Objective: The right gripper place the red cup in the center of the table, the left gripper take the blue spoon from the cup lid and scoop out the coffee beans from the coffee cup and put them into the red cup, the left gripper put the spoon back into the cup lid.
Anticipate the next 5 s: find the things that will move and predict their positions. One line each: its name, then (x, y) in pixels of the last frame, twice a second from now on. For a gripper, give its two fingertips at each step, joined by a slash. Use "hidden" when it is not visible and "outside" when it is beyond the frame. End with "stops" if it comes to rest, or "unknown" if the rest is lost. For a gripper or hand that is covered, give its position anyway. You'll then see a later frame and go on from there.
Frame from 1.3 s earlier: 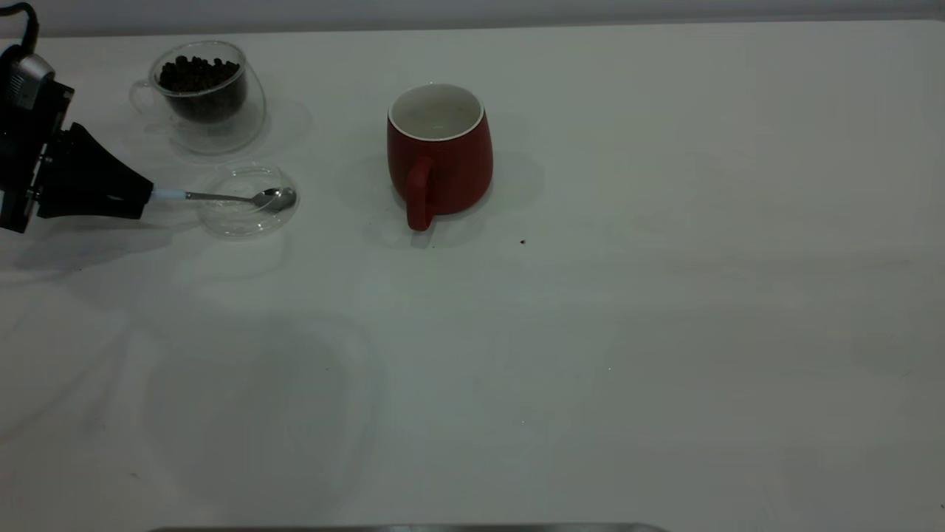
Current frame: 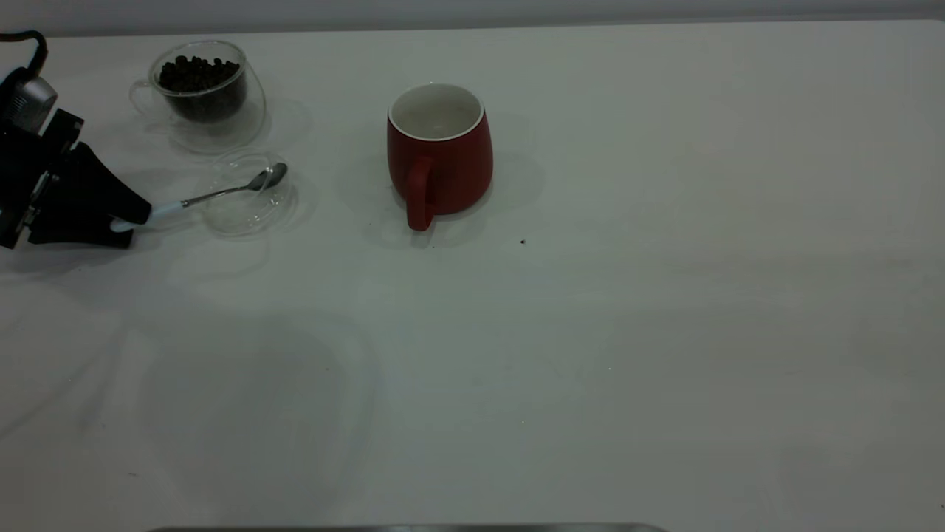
robot's left gripper: (131, 240)/(148, 216) (141, 222)/(155, 195) (101, 200)/(116, 168) outside outside outside outside outside outside outside outside

